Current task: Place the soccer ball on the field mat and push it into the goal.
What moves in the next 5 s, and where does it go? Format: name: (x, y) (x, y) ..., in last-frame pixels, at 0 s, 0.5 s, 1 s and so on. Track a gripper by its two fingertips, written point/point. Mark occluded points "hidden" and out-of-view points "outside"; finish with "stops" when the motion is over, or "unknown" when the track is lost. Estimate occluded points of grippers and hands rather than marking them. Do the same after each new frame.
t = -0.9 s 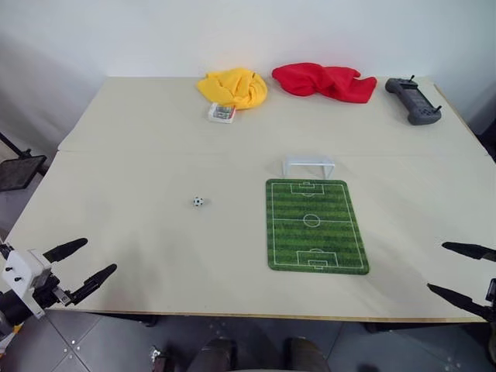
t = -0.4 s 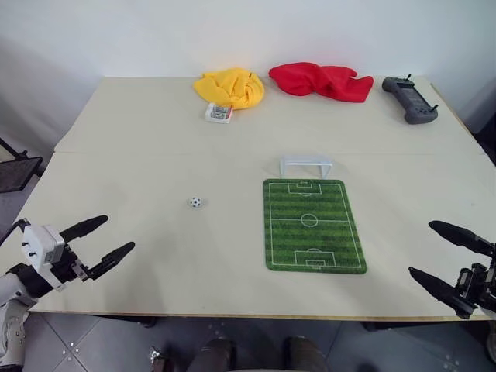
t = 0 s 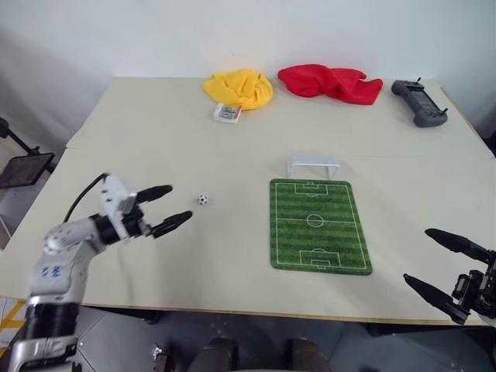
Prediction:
small black and white soccer ball: (202, 200) (198, 201) (198, 200) hidden hidden hidden (325, 267) (323, 267) (324, 267) (325, 267) hidden
left gripper: (172, 188)/(192, 213) (201, 184)/(219, 205) (203, 193)/(210, 200) (267, 204)/(270, 216) (336, 256)/(339, 269) (326, 251)/(330, 263) (334, 243)/(341, 274) (332, 241)/(336, 275) (313, 277)/(314, 284) (340, 284)/(342, 290) (339, 248)/(342, 253)
right gripper: (425, 231)/(404, 275) (433, 236)/(409, 279) (436, 236)/(408, 277) (441, 243)/(420, 290) (456, 270)/(447, 321) (443, 275)/(432, 327) (440, 274)/(427, 325) (438, 277)/(425, 330) (443, 293)/(431, 343) (456, 292)/(442, 340) (453, 295)/(435, 342)

